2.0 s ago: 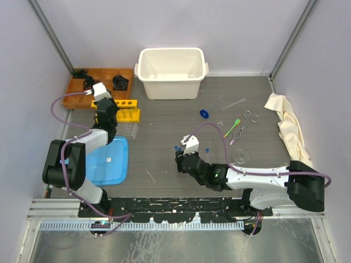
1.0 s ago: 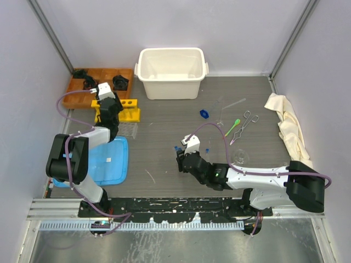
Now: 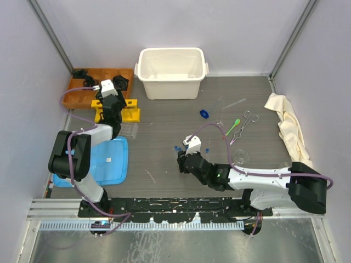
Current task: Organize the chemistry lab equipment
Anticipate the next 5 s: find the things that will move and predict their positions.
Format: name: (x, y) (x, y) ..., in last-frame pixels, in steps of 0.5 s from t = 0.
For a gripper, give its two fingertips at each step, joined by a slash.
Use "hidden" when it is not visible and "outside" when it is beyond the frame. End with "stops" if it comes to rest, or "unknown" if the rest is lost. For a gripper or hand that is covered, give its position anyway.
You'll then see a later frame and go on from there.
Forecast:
clear glass test tube: (169, 156) (169, 156) (169, 156) (169, 156) (169, 156) hidden hidden hidden hidden (160, 155) (161, 153)
robot's left gripper: (109, 98)/(119, 95) (110, 97)/(120, 94) (110, 99)/(119, 96) (143, 114)/(149, 113) (141, 133)/(147, 132) (141, 137)/(147, 136) (141, 139)/(147, 138) (142, 141)/(148, 140) (146, 141)/(151, 139) (154, 145)/(158, 143) (157, 148)/(160, 146)
robot's right gripper: (178, 159)/(185, 156) (178, 160)/(185, 157) (178, 160)/(185, 157) (181, 156)/(188, 154) (173, 158)/(178, 156) (172, 159)/(177, 157) (171, 158)/(175, 156) (170, 155)/(173, 154) (171, 160)/(174, 159) (162, 160)/(164, 158) (163, 157)/(165, 156)

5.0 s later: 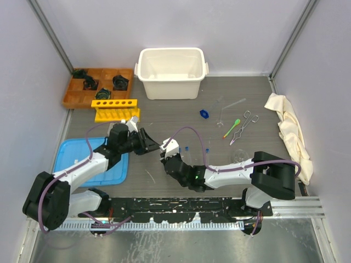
robot's left gripper: (157, 148)/(160, 146) (159, 147)/(162, 145) (159, 148)/(162, 146) (160, 148)/(161, 147) (158, 148)/(159, 148) (134, 121)/(135, 121) (105, 101)/(106, 100) (103, 97)/(105, 96) (103, 100)/(104, 100) (104, 101)/(105, 101) (103, 105)/(112, 101)
robot's right gripper: (163, 157)/(165, 156) (163, 157)/(165, 155) (163, 156)/(165, 155) (162, 156)/(164, 154) (160, 158)/(166, 154) (165, 161)/(171, 158) (170, 164)/(175, 161) (173, 160)/(178, 157) (175, 157)/(181, 155) stops

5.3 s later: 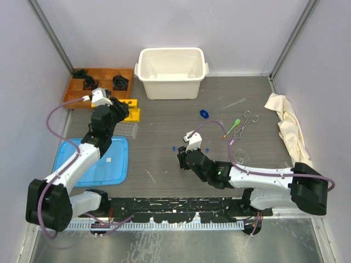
blue-capped tube: (207, 157) hidden (207, 157) (206, 157) (201, 158) (195, 159) (180, 163) (172, 158) (166, 155) (164, 154) (162, 156)
robot's left gripper: (120, 107)/(127, 104) (152, 146)/(158, 146) (149, 148)/(154, 148) (150, 152)/(156, 152) (151, 153)/(157, 153) (152, 152)/(158, 152) (157, 150)/(162, 150) (160, 151)/(165, 150) (161, 151)/(166, 150) (163, 151)/(165, 150) (160, 151)/(162, 151)
robot's right gripper: (178, 154)/(184, 152) (199, 145)/(205, 145) (207, 151)/(213, 152) (205, 155)/(211, 156) (206, 158)/(209, 158) (204, 159)/(206, 159) (181, 165)/(183, 164) (171, 161)/(173, 160) (166, 161)/(168, 160) stops

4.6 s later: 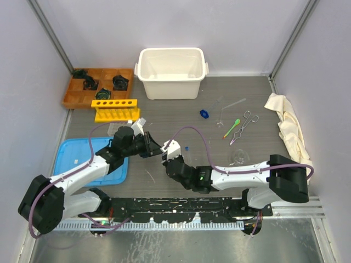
robot's left gripper: (164, 151)/(165, 150) (155, 150)/(157, 150) (130, 128)/(132, 128) (121, 120)/(123, 119) (126, 118)/(128, 118) (126, 118)/(128, 118) (126, 119)/(129, 119) (127, 119)/(129, 119) (128, 122)/(130, 122) (123, 123)/(134, 121) (125, 121)/(134, 119)
robot's right gripper: (165, 161)/(168, 159) (165, 162)/(169, 159) (173, 164)/(178, 161) (172, 167)/(176, 164) (175, 161)/(180, 158) (178, 159)/(184, 157) (179, 160)/(185, 157) (179, 160)/(185, 157) (179, 160)/(185, 157) (180, 160)/(185, 157) (190, 153)/(196, 152)

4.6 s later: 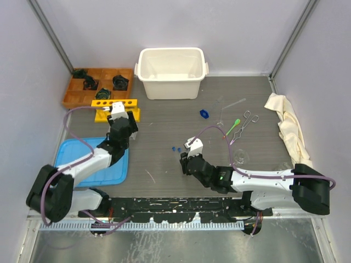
robot's left gripper: (121, 121)/(132, 118) (131, 128)/(139, 126) (140, 142)/(148, 141) (143, 142)/(150, 141) (146, 144)/(153, 144) (155, 142)/(161, 141) (159, 144)/(165, 143) (162, 147)/(168, 146) (165, 147)/(167, 147) (157, 144)/(158, 144) (120, 125)/(122, 124)
robot's right gripper: (181, 159)/(187, 157) (190, 154)/(196, 153) (187, 157)/(193, 156) (189, 158)/(191, 157) (177, 159)/(179, 158) (169, 161)/(171, 160) (168, 159)/(170, 157) (168, 159)/(170, 157) (168, 158)/(170, 157) (167, 159)/(171, 156) (171, 160)/(174, 158)

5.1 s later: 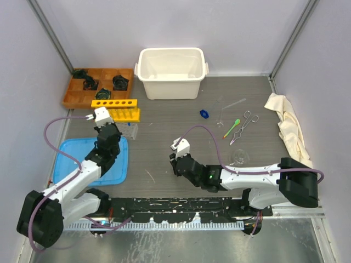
blue-capped tube: hidden hidden hidden hidden hidden hidden hidden hidden hidden (179, 153) (172, 156)
robot's left gripper: (108, 122)/(110, 121) (115, 121)/(117, 120) (120, 121)/(122, 121) (121, 121)/(123, 121) (123, 121)/(125, 121) (121, 122)/(128, 121) (122, 122)/(128, 120) (142, 143)/(147, 143) (147, 144)/(152, 144) (152, 144)/(158, 144) (162, 144)/(167, 143)
robot's right gripper: (171, 161)/(175, 159) (172, 160)/(176, 158) (173, 160)/(176, 158) (174, 160)/(177, 158) (174, 160)/(178, 157) (174, 160)/(178, 157) (183, 155)/(187, 153) (180, 157)/(185, 156) (180, 158)/(182, 157) (182, 156)/(184, 156) (171, 159)/(173, 158)

